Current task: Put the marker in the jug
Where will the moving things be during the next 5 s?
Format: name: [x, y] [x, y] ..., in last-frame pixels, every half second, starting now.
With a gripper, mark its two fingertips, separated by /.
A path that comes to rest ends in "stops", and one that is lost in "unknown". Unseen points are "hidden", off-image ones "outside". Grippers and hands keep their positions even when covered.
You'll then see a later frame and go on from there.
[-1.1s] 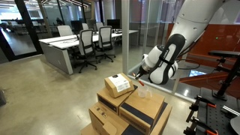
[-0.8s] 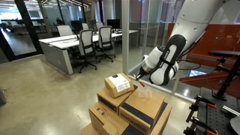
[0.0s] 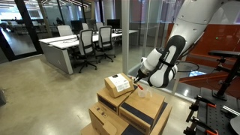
marker with red cap: [137, 84] [136, 82] [138, 82] [140, 80] [139, 81] [139, 82] [140, 81] [140, 81] [140, 81] [140, 86] [140, 90]
gripper: [135, 82]/[134, 83] [134, 81]/[133, 81] [137, 80]/[136, 81] [138, 79]/[137, 80] [138, 80]/[136, 80] [137, 80]/[136, 81] [139, 80]/[137, 80] [138, 79]/[137, 80] [138, 79]/[137, 80] [140, 79]/[137, 80] [142, 78]/[135, 82]

